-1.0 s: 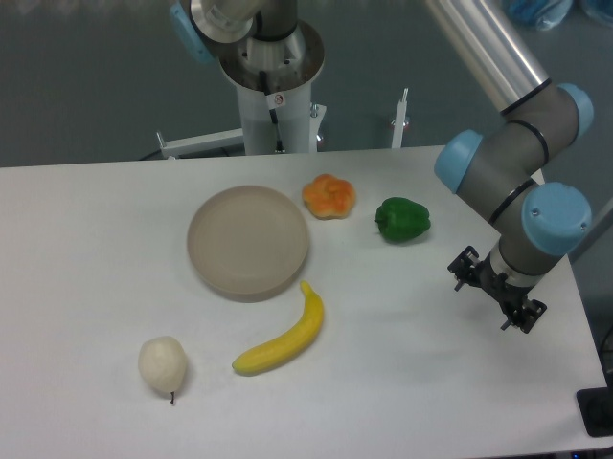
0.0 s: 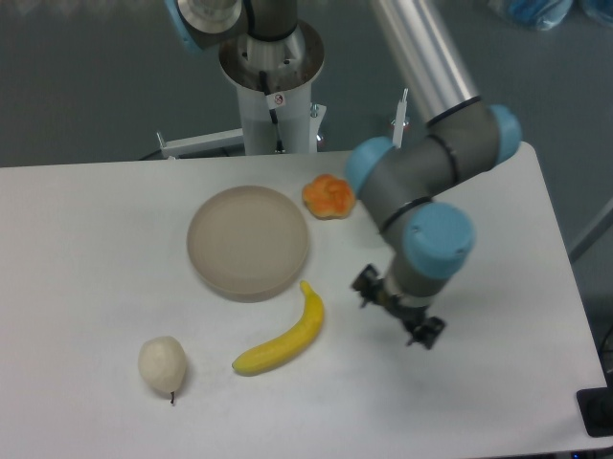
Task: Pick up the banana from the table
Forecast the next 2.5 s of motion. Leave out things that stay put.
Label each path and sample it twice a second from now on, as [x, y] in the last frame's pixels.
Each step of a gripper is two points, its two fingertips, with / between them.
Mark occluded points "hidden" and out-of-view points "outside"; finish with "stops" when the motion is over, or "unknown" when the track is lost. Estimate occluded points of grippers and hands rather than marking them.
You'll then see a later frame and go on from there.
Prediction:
yellow banana: [286, 339] [286, 339] [286, 339] [323, 337] [360, 334] [397, 331]
robot gripper: [362, 306]/[410, 344] [281, 328]/[330, 362] [261, 332]/[306, 359] [306, 330]/[344, 352] [352, 329]/[382, 345] [398, 327]/[420, 339]

